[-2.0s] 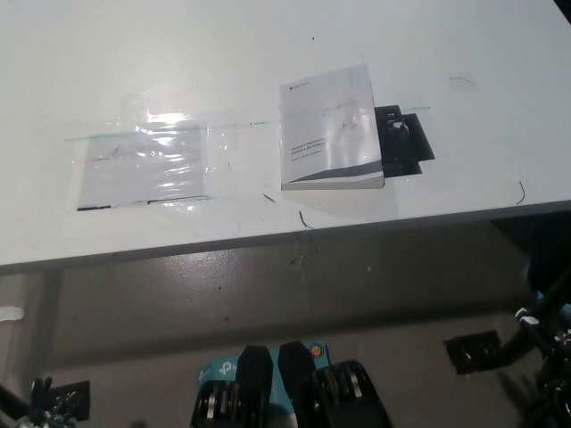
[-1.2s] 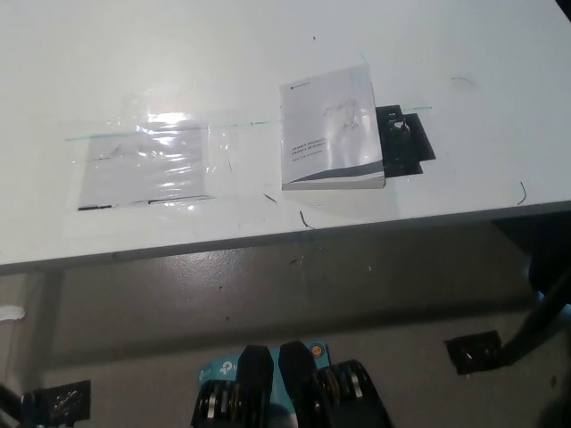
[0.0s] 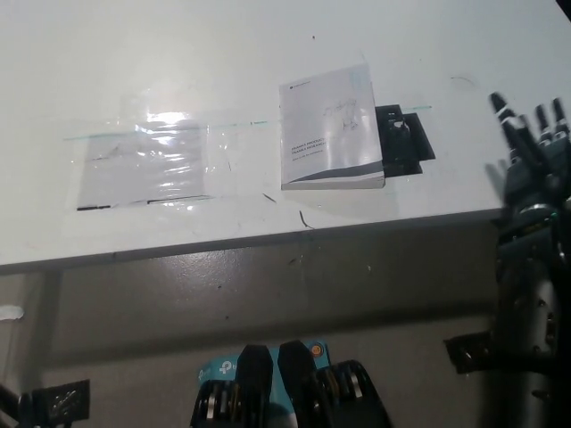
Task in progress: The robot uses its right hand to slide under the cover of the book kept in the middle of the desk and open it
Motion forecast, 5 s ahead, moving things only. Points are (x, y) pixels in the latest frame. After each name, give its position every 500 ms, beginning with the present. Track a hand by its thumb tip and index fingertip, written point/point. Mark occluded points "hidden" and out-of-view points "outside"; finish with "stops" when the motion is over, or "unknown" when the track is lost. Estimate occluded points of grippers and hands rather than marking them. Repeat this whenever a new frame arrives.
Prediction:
right black robot hand: (495, 96)/(557, 101) (452, 110)/(509, 112) (390, 104)/(447, 100) (365, 109)/(423, 102) (378, 105)/(437, 94) (367, 103)/(425, 89) (364, 113)/(424, 100) (374, 112)/(432, 97) (354, 126)/(411, 113) (336, 135)/(394, 123) (296, 131)/(350, 109)

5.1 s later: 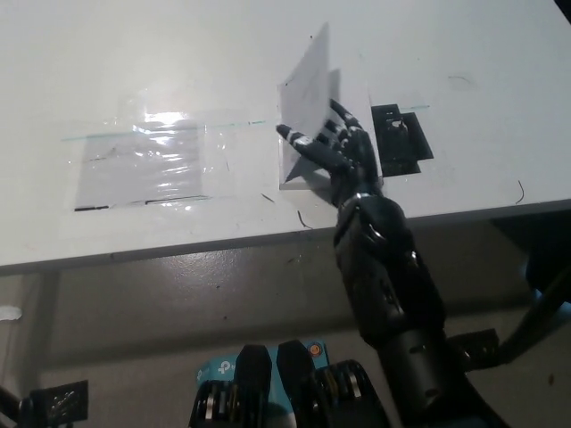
white paperback book: (326, 123) (316, 121) (299, 123) (276, 128) (274, 130) (274, 130) (281, 125) stops
right black robot hand: (279, 128)/(331, 102) (244, 137)/(293, 91) (248, 171)/(278, 114) (227, 191)/(236, 128) (222, 210)/(210, 172) (240, 203)/(230, 155) (251, 136)/(256, 64) (355, 77)/(394, 20) (497, 114)/(539, 69) (562, 154)/(569, 125) outside
left black robot hand: outside outside outside (53, 421)/(19, 381) (48, 417)/(17, 375) (39, 424)/(18, 383) (38, 426)/(19, 386) outside outside outside outside

